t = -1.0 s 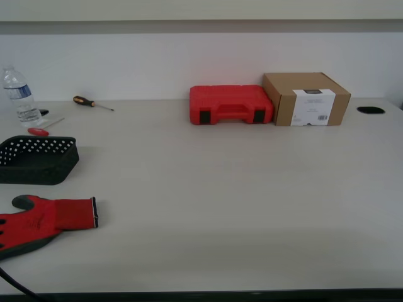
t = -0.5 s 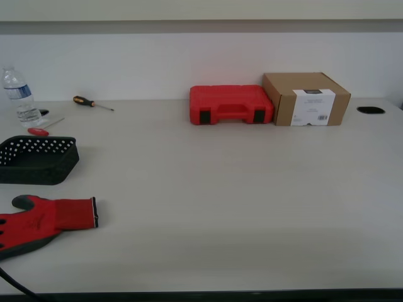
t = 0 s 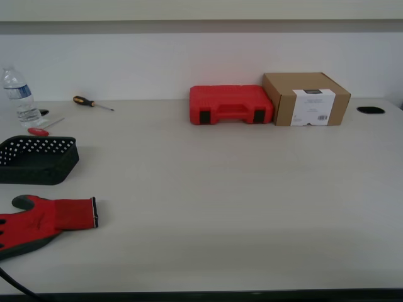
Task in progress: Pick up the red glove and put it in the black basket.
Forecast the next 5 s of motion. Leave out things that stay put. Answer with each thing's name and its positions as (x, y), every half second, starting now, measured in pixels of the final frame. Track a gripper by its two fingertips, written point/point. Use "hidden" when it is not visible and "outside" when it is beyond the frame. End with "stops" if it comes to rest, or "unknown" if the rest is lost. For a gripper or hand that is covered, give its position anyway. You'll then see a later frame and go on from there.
robot's left gripper: outside outside (31, 105)/(31, 105) (43, 177)/(43, 177) (19, 174)/(19, 174) (13, 143)/(48, 139) (44, 162)/(53, 160) (36, 198)/(65, 191) (25, 229)/(42, 224) (19, 225)/(54, 214) (41, 196)/(66, 188)

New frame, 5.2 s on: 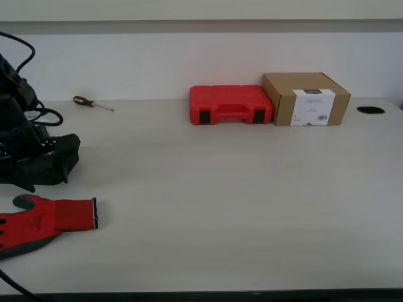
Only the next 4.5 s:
red and black work glove: (38, 223) (38, 227) (36, 228) (33, 206) (26, 150) (17, 127) (19, 134) (32, 140) (40, 145) (40, 145)
robot's left gripper: (42, 191)/(71, 182) (50, 227)/(70, 219) (53, 223)/(60, 221) (50, 212)/(50, 212) (13, 120)/(13, 120) (18, 116)/(18, 116) (16, 119)/(17, 119) (5, 122)/(29, 120) (30, 91)/(34, 89) outside/(7, 15)

